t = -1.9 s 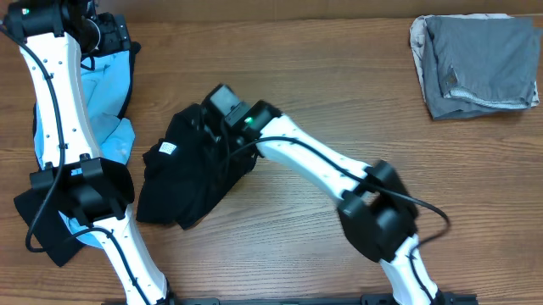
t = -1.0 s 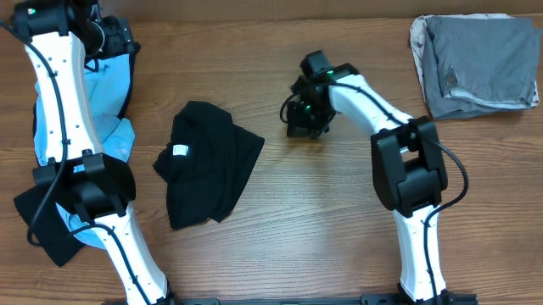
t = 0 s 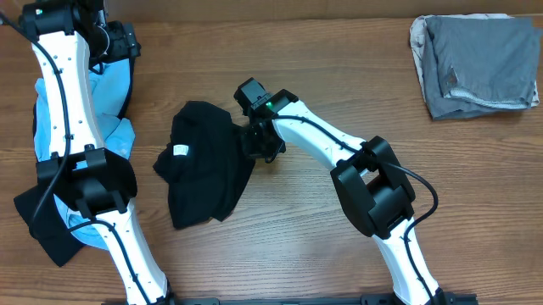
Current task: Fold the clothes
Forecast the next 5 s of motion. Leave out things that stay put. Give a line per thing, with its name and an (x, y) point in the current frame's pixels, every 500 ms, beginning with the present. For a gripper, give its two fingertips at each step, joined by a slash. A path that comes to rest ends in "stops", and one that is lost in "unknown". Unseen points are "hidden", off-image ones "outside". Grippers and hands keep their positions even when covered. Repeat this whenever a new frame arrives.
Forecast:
black garment with white tag: (206, 164) (238, 148) (270, 132) (289, 123) (307, 133) (319, 139) (310, 134) (311, 135) (324, 138) (354, 68) (459, 68)
robot's right gripper: (257, 155)/(257, 155) (310, 123)/(311, 124) (340, 74)/(368, 79) (242, 99)/(274, 94) (270, 144)/(302, 139) (283, 135)/(313, 131) (272, 116)/(301, 116) (281, 126)/(290, 127) (307, 128)/(309, 128) (387, 53)/(389, 53) (500, 35)/(501, 36)

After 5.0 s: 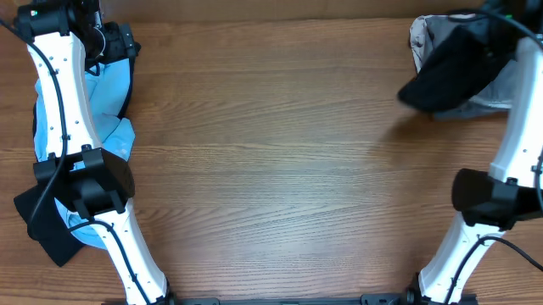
black garment with white tag: (459, 68) (507, 72) (494, 59) (487, 51) (488, 51) (488, 51) (488, 51) (488, 51) (488, 51) (488, 43) (482, 28)
robot's left gripper: (99, 61)/(135, 50) (98, 56)/(134, 44) (102, 48)/(137, 36) (103, 46)/(139, 34) (102, 50)/(142, 37) (102, 50)/(142, 37) (102, 50)/(142, 37) (102, 50)/(142, 37) (109, 48)/(149, 36) stops
robot's right gripper: (500, 35)/(501, 36) outside (529, 20)/(530, 22) outside/(504, 7) outside (499, 5)/(525, 11) (463, 45)/(497, 47) (456, 54)/(488, 55) (464, 56)/(474, 56) (474, 32)/(474, 32) (463, 1)/(463, 1)

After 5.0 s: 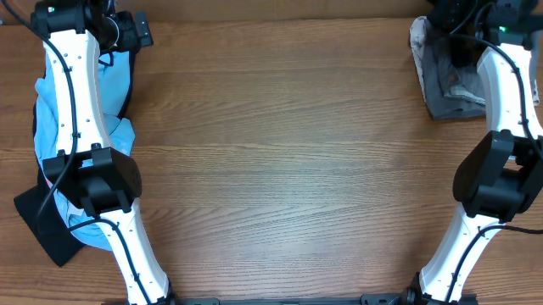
black garment with white tag: (482, 28) (482, 37) (482, 39) stops
robot's right gripper: (463, 1)/(463, 1) (439, 34)/(479, 42) (483, 30)/(511, 41) (475, 75)/(479, 76) (503, 11)/outside outside (505, 5)/outside (449, 102)/(507, 108) (417, 155)/(458, 161) (409, 165)/(448, 170) (406, 168)/(444, 174)

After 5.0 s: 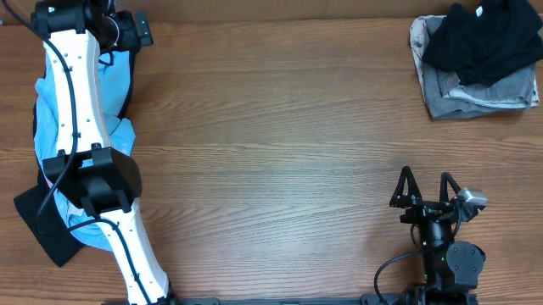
robot's left gripper: (109, 47)/(149, 35) (109, 47)/(149, 35) (136, 48)/(178, 40) (153, 37)/(205, 40) (147, 127)/(195, 131) (151, 169)/(196, 171) (150, 178)/(195, 180) stops

